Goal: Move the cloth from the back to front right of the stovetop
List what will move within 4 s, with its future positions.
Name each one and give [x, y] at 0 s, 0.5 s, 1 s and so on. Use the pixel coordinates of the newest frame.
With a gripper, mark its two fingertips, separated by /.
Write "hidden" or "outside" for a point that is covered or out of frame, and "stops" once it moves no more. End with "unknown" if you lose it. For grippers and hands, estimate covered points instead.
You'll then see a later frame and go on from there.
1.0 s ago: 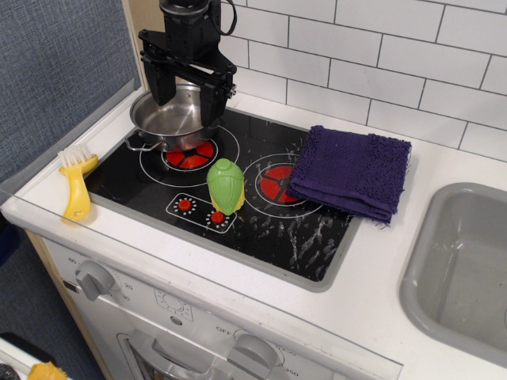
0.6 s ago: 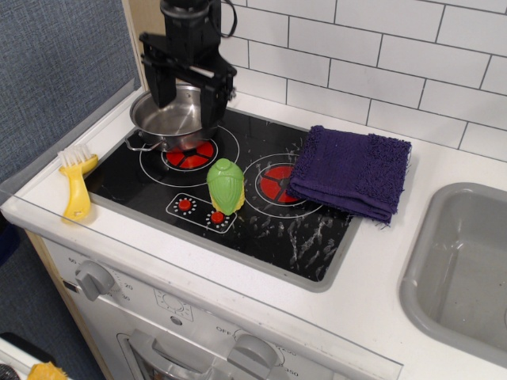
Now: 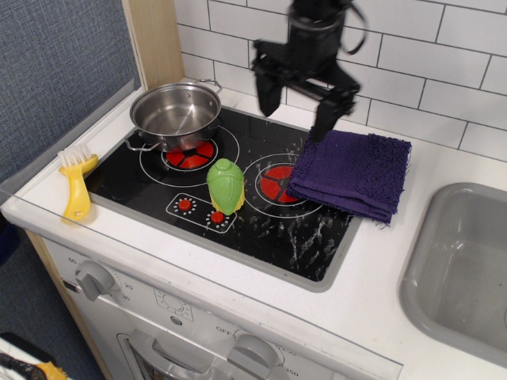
purple cloth: [352, 172] [352, 172] [352, 173] [349, 178] [335, 195] [320, 233] [311, 270] [303, 282] [303, 282]
black robot gripper: [267, 115]/[318, 140] [315, 153]/[367, 176] [318, 163]/[367, 183] [315, 169]/[362, 190] [300, 189]/[349, 212] [284, 224]/[331, 254] [271, 254]/[317, 294] [254, 259]/[304, 299] [239, 248]/[295, 280]

